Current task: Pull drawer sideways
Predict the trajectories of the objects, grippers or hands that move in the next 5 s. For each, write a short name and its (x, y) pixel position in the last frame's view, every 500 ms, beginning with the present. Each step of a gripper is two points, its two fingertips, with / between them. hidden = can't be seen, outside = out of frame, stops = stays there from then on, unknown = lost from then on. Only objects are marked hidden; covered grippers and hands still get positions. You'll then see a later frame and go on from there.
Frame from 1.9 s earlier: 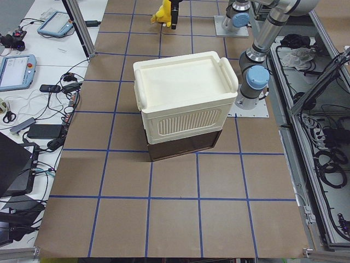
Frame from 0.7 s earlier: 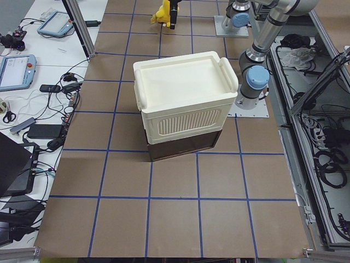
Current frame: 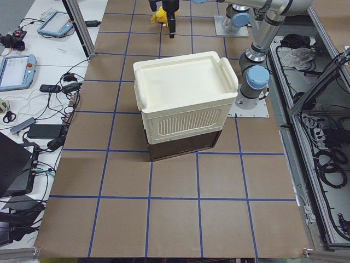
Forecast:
robot's left gripper: (172, 39)/(170, 29) (179, 56)/(175, 49) (180, 69)/(179, 67) (175, 77)/(179, 81) (170, 88)/(177, 93) (168, 90)/(174, 96) (168, 93)/(174, 98) (170, 95)/(172, 98) (170, 95)/(172, 97) (169, 94)/(170, 95) (167, 92)/(169, 94)

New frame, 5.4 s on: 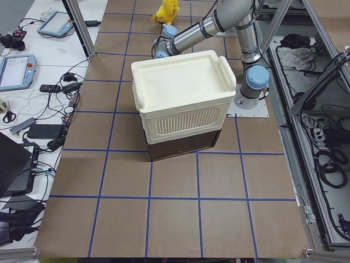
robot's left gripper: (167, 91)/(169, 93) (167, 88)/(169, 90) (167, 86)/(169, 88) (166, 83)/(168, 86) (167, 81)/(168, 83) (166, 79)/(168, 82) (167, 80)/(168, 81) (165, 73)/(167, 76) (166, 51)/(169, 53) (174, 40)/(175, 37) (174, 31)/(175, 22)

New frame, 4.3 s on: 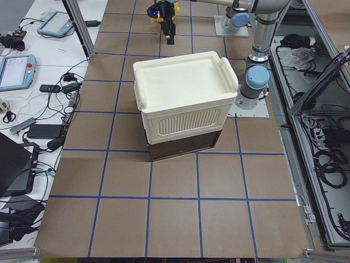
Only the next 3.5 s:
robot's left gripper: (171, 45)/(173, 45) (175, 33)/(176, 28) (169, 33)/(170, 22) (161, 37)/(162, 25) stops

